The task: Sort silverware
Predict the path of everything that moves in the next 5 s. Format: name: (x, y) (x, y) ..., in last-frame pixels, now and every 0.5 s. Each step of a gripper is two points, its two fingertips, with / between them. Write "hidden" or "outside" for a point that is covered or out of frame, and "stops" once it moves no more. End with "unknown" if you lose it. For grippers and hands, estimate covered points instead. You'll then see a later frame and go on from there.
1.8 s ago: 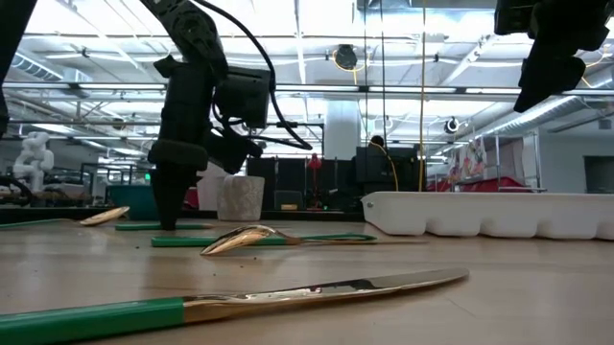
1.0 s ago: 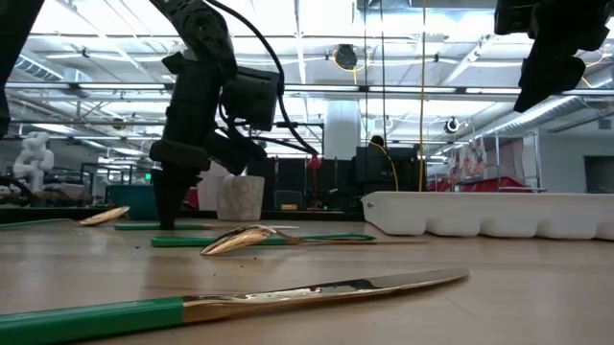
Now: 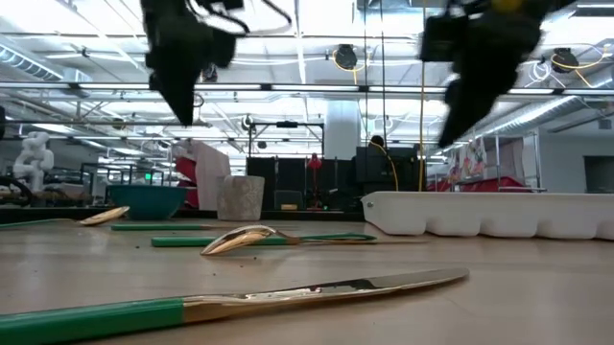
green-handled gold knife: (201, 227) (201, 227) (201, 227) (201, 227) (201, 227) (201, 227) (202, 227) (205, 227) (217, 230) (220, 231) (225, 231)
robot's left gripper: (183, 130)/(184, 129) (196, 139)/(196, 138) (196, 190)/(196, 190) (209, 185)/(210, 185) (192, 215)/(194, 212) (175, 225)/(177, 223) (164, 250)/(158, 252) (165, 249)/(164, 250) (185, 209)/(185, 209) (205, 207)/(205, 202) (202, 233)/(201, 233)
robot's right gripper: (439, 138)/(435, 149) (362, 125)/(363, 131) (413, 135)/(407, 138) (474, 130)/(456, 134) (526, 58)/(514, 73) (539, 42)/(533, 59) stops

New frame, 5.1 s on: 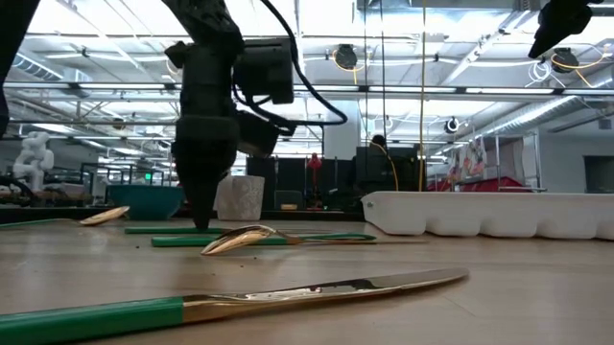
green-handled gold knife: (226, 231) (227, 231) (227, 231) (221, 231) (219, 231) (217, 231) (216, 231) (216, 231) (216, 231) (218, 231) (238, 215)
robot's left gripper: (200, 231)/(200, 231) (209, 235)/(209, 237) (202, 261)/(202, 262) (205, 229)/(205, 228) (201, 189)/(201, 189) (186, 89)/(186, 89) (128, 89)/(128, 87) (108, 64)/(108, 61) (103, 58)/(103, 55) (107, 59)/(107, 55) (115, 59)/(115, 56)
robot's right gripper: (536, 41)/(531, 57) (536, 41)/(531, 57) (536, 41)/(531, 57) (538, 39)/(533, 55) (505, 72)/(500, 83) (373, 129)/(369, 136) (242, 136)/(243, 140) (187, 204)/(194, 199) (224, 260)/(224, 249) (239, 264)/(239, 263) (239, 214)/(239, 214)

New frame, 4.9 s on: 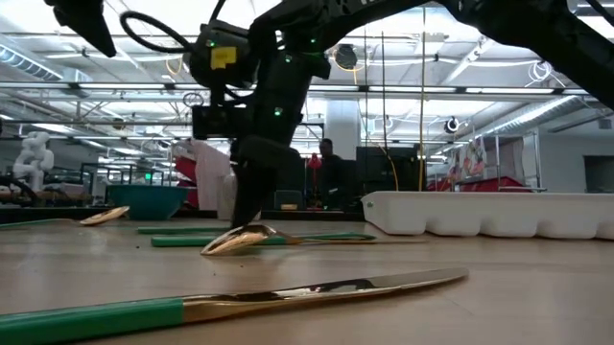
green-handled gold knife: (238, 230) (236, 155) (307, 147) (379, 139) (450, 130) (462, 150) (439, 170) hidden hidden hidden hidden
robot's left gripper: (113, 59)/(114, 56) (117, 58)/(118, 56) (122, 58)/(123, 56) (123, 57)/(124, 56) (125, 56)/(126, 55) (129, 54)/(131, 53) stops
robot's right gripper: (240, 228)/(240, 228) (236, 155)/(236, 155) (358, 104)/(358, 104) (378, 81)/(378, 81) (452, 120)/(452, 120) (457, 146)/(457, 146) (438, 166)/(438, 166) (422, 191)/(422, 191) (424, 212)/(424, 212) (423, 225)/(423, 225) (408, 201)/(407, 201)

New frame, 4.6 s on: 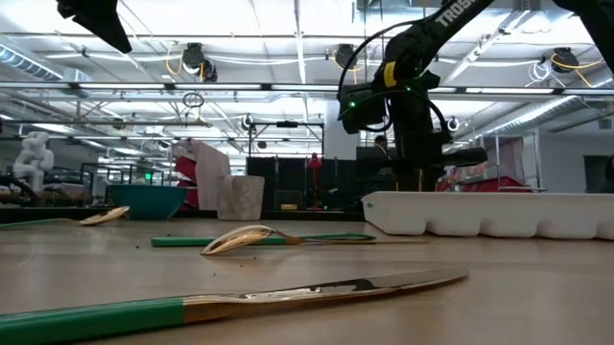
robot's left gripper: (129, 54)/(131, 53) (129, 54)/(131, 53) (135, 51)/(137, 49) (144, 55)/(146, 52) stops
robot's right gripper: (420, 226)/(420, 226) (404, 189)/(401, 189) (463, 84)/(457, 86) outside outside outside outside outside outside outside outside

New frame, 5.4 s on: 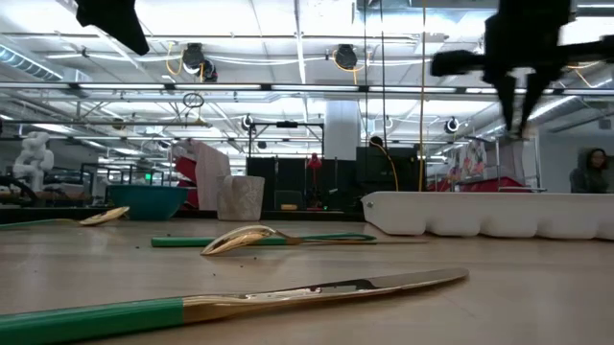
slim metal utensil: (515, 137) (498, 156) (480, 175) hidden hidden hidden hidden hidden hidden hidden hidden
robot's left gripper: (146, 56)/(148, 54) (147, 56)/(149, 54) (146, 56)/(149, 54) (148, 55)/(150, 54) (149, 55)/(152, 53) (148, 55)/(151, 53) (144, 54)/(146, 51) (226, 27)/(229, 18) (282, 131)/(289, 123) (273, 163)/(281, 156) (275, 190)/(286, 185)
robot's right gripper: (515, 141)/(515, 141) (458, 138)/(458, 138) (452, 161)/(452, 161) (464, 202)/(464, 202) (464, 216)/(464, 216) (465, 218)/(459, 217) (449, 194)/(434, 190) (437, 86)/(430, 86) outside/(476, 1) outside outside

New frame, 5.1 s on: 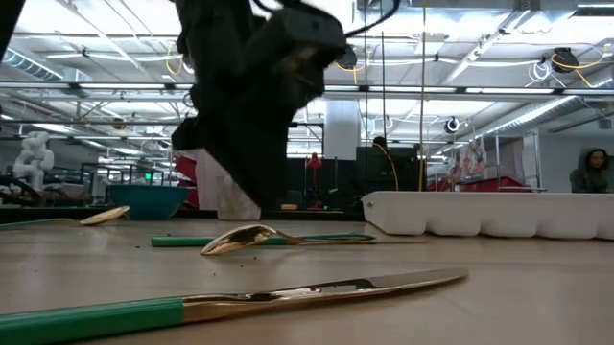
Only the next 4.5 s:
green-handled gold spoon: (282, 239) (284, 240) (313, 172) (342, 105) (359, 65) hidden hidden hidden hidden hidden
robot's left gripper: (269, 211)/(280, 208) (285, 250)/(296, 248) (282, 271)/(286, 270) (319, 196)/(321, 196) (345, 21)/(346, 20) outside outside outside outside outside

